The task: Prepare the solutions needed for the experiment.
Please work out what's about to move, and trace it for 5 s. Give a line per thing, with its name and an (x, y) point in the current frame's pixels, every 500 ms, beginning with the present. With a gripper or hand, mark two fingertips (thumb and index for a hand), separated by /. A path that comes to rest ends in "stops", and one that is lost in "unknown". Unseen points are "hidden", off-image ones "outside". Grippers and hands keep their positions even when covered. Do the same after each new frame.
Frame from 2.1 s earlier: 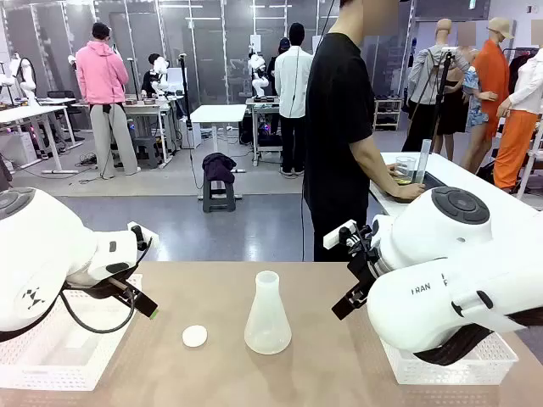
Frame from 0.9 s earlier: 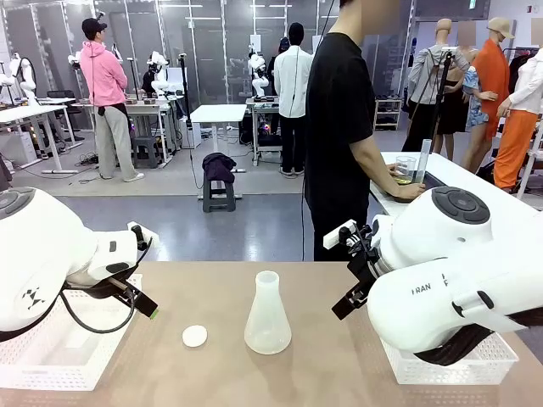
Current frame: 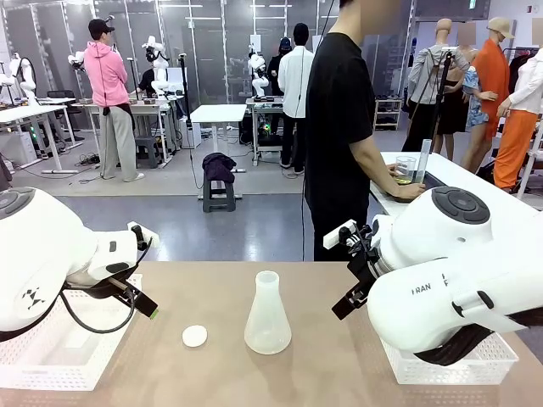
plastic graduated cylinder: (422, 167) (422, 167) (422, 167) (421, 167) (412, 164) (380, 160) (332, 162) (284, 165) (252, 171) (246, 183) (242, 193)
clear measuring beaker with handle: (405, 170) (405, 170) hidden hidden hidden (387, 161) (353, 162) (318, 163) (296, 170) (296, 186) (303, 199)
hand on the left: (418, 184)/(426, 189) (418, 184)/(426, 189) outside outside outside (380, 165)/(385, 172) (334, 167)/(336, 175) (288, 169)/(288, 178) (258, 176)/(256, 183) (254, 188)/(250, 191) (251, 199)/(246, 202)
hand on the right: (397, 173)/(403, 166) (397, 173)/(403, 166) outside outside outside (379, 159)/(392, 157) (346, 157)/(359, 158) (313, 156)/(325, 160) (291, 161)/(304, 166) (289, 175)/(304, 180) (295, 187)/(313, 193)
robot's left gripper: (153, 315)/(126, 296) (153, 315)/(126, 296) (158, 295)/(129, 282) (155, 243)/(133, 256) (140, 203)/(143, 238) (141, 219)/(147, 256) stops
robot's right gripper: (366, 293)/(338, 314) (366, 293)/(338, 314) (345, 269)/(311, 279) (346, 235)/(312, 225) (326, 239)/(313, 198) (327, 238)/(319, 195) (327, 238)/(319, 195) (328, 248)/(316, 210) (389, 247)/(361, 233) (428, 227)/(406, 227) (430, 231)/(408, 232)

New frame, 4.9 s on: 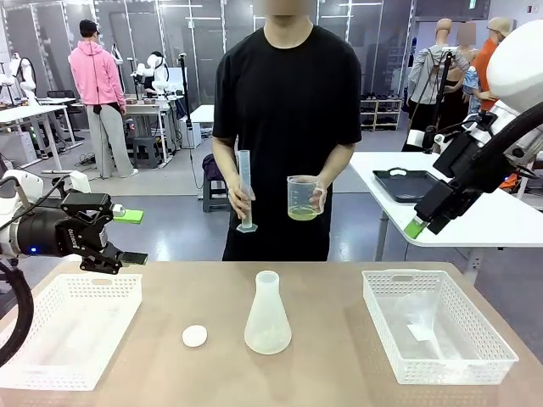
plastic graduated cylinder: (245, 192) (230, 200) (221, 205) (215, 209) (210, 213) (215, 213) (221, 214) (225, 218) (221, 218) (217, 221) (215, 221)
clear measuring beaker with handle: (305, 198) (298, 203) (292, 206) (289, 207) (286, 205) (288, 209) (291, 216) (293, 220) (287, 219) stops
hand on the left: (254, 198)/(249, 199) (240, 206)/(236, 211) (231, 211)/(226, 215) (225, 215)/(220, 219) (220, 219)/(216, 222) (226, 218)/(221, 222) (232, 220)/(227, 223) (236, 224)/(229, 226) (232, 225)/(226, 226) (230, 227)/(224, 229) (227, 227)/(220, 230)
hand on the right: (297, 186)/(314, 192) (289, 190)/(308, 198) (282, 193)/(302, 201) (279, 193)/(301, 200) (276, 190)/(299, 197) (277, 194)/(300, 201) (281, 200)/(303, 210) (283, 204)/(304, 216) (277, 203)/(298, 215) (274, 203)/(295, 215) (273, 203)/(294, 216)
robot's right gripper: (430, 232)/(408, 234) (433, 235)/(412, 239) (440, 250)/(432, 265) (429, 260)/(421, 276) (432, 257)/(423, 273) (425, 272)/(427, 291) (422, 287)/(429, 305) (421, 302)/(430, 318) (423, 311)/(428, 320) (424, 315)/(424, 315) (422, 309)/(423, 310)

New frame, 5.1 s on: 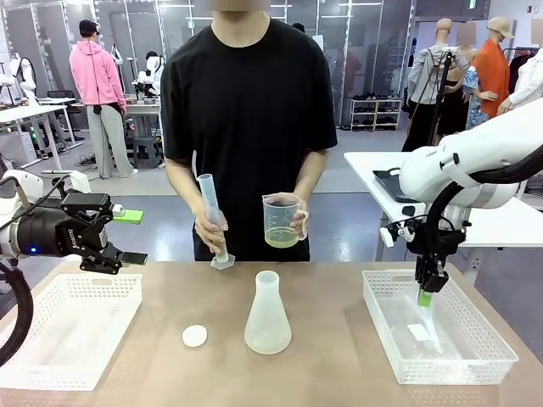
translucent plastic funnel: (422, 309) (423, 259) (423, 211) (424, 210) (404, 205) (362, 196) (286, 194) (252, 206) (256, 212) (260, 215) (259, 221)
robot's right gripper: (422, 305)/(422, 307) (424, 255)/(424, 257) (425, 210)/(425, 212) (425, 209)/(425, 212) (422, 209)/(421, 211) (355, 191)/(355, 193) (288, 201)/(289, 203) (256, 214)/(257, 217) (268, 223)/(269, 226) stops

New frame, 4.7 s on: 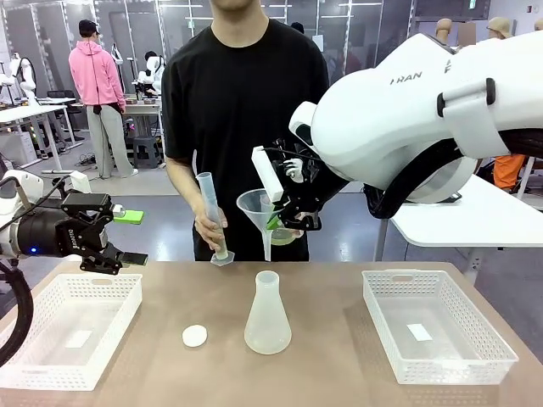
translucent plastic funnel: (260, 215) (257, 224) (256, 233) (259, 242) (263, 251) (264, 261) (264, 270) stops
clear measuring beaker with handle: (281, 219) (281, 219) (282, 219) hidden hidden hidden hidden hidden hidden (283, 219) (295, 217)
hand on the right: (271, 202)/(290, 215) outside outside outside outside outside outside outside outside outside (286, 200)/(311, 208)
robot's right gripper: (268, 224)/(270, 226) (267, 230)/(268, 233) (263, 243)/(264, 246) (266, 249)/(267, 251) (268, 253)/(271, 261) (268, 250)/(272, 263) (268, 253)/(271, 261) (268, 253)/(271, 261) (269, 253)/(271, 260) (267, 238)/(271, 255) (305, 234)/(307, 252)

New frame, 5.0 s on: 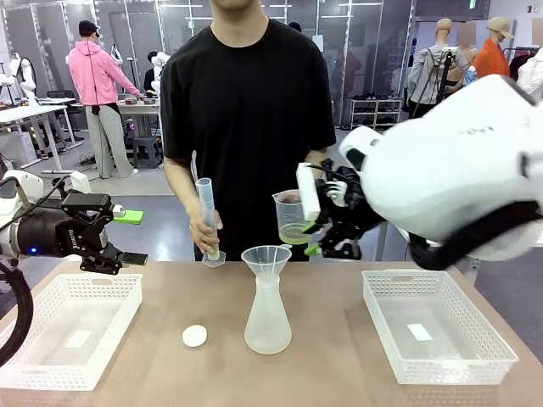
clear measuring beaker with handle: (295, 217) (309, 214) (319, 213) (315, 224) (313, 228) (314, 228) (314, 228) (313, 227) (311, 225) (309, 223) (307, 221)
hand on the left: (221, 226)/(215, 234) (215, 219)/(208, 234) (212, 213)/(203, 235) (216, 218)/(204, 239) (218, 221)/(204, 241) (218, 221)/(203, 239) (219, 221)/(203, 238) (221, 220)/(204, 236) stops
hand on the right: (286, 200)/(311, 208) (289, 201)/(323, 200) (290, 204)/(331, 196) (285, 222)/(320, 206) (286, 231)/(312, 212) (288, 231)/(308, 214) (290, 231)/(304, 215) (290, 230)/(300, 214) (288, 227)/(296, 212) (287, 224)/(293, 209) (284, 224)/(293, 205)
robot's right gripper: (305, 234)/(307, 252) (358, 228)/(354, 243) (378, 208)/(366, 211) (379, 205)/(367, 207) (398, 222)/(387, 217) (391, 222)/(388, 208) (376, 233)/(373, 218) stops

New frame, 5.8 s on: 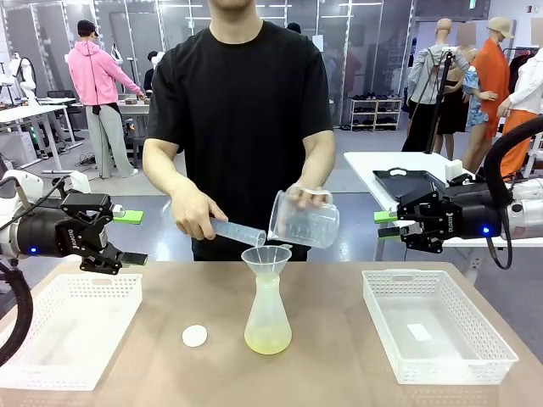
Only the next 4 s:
plastic graduated cylinder: (220, 226) (209, 209) (209, 218) (213, 216) (282, 228) (351, 240) (382, 251) (388, 261) (391, 268)
clear measuring beaker with handle: (304, 219) (314, 186) (304, 204) (307, 199) (361, 227) (414, 255) (433, 273) (428, 284) (426, 290)
hand on the left: (227, 220)/(211, 238) (216, 205)/(221, 225) (216, 214)/(210, 223) (220, 212)/(215, 222) (283, 216)/(285, 226) (346, 219)/(355, 231) (361, 223)/(371, 234) (344, 227)/(351, 237) (334, 229)/(339, 238)
hand on the right: (281, 222)/(294, 198) (300, 171)/(333, 181) (291, 191)/(321, 201) (293, 186)/(324, 194) (342, 214)/(375, 216) (390, 242)/(426, 238) (408, 247)/(442, 242) (406, 237)/(435, 234) (405, 231)/(431, 230)
robot's right gripper: (377, 234)/(374, 219) (377, 234)/(374, 219) (377, 234)/(374, 219) (373, 235)/(369, 220) (360, 236)/(352, 224) (339, 225)/(326, 216) (324, 224)/(309, 217) (331, 225)/(307, 212) (331, 225)/(307, 211)

